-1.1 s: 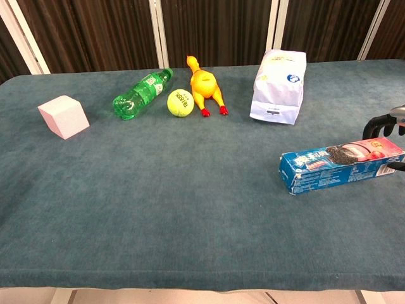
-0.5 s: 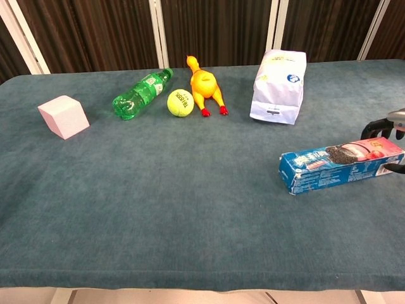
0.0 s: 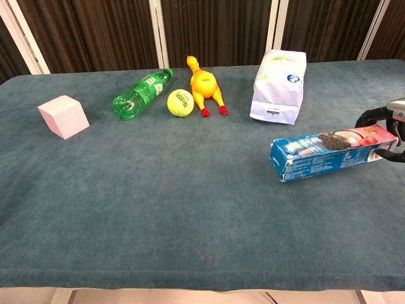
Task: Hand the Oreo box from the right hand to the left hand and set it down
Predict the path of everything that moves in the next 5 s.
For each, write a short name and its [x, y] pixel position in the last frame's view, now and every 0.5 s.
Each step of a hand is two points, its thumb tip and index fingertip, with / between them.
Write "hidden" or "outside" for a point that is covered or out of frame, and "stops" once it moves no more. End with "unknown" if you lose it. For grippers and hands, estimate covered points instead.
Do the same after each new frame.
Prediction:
blue and pink Oreo box: [334, 153] [288, 134] [214, 132] [194, 127] [185, 126] [175, 123] [172, 121] [146, 113] [94, 115] [61, 146] [59, 187]
left robot hand: outside outside [64, 179]/[95, 87] [141, 157]/[149, 69] [167, 146]/[159, 66] [151, 144]/[147, 74] [144, 143]/[149, 101] [119, 132]/[124, 92] [65, 132]/[75, 94] [28, 161]/[45, 117] [28, 204]/[54, 145]
right robot hand: [375, 151]/[356, 128] [335, 132]/[316, 106] [269, 127]/[250, 98] [248, 126]/[231, 98] [236, 130]/[220, 101] [228, 129]/[214, 98] [230, 125]/[216, 96] [250, 113]/[232, 68] [310, 110]/[282, 35] [375, 131]/[347, 54] [404, 161]/[387, 91]

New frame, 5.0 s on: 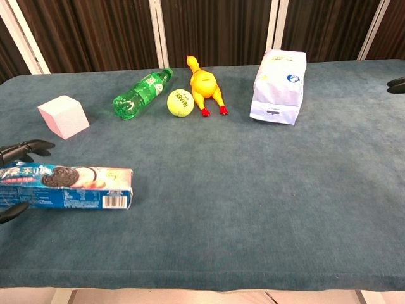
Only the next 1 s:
blue and pink Oreo box: [59, 187] [62, 198] [62, 198]

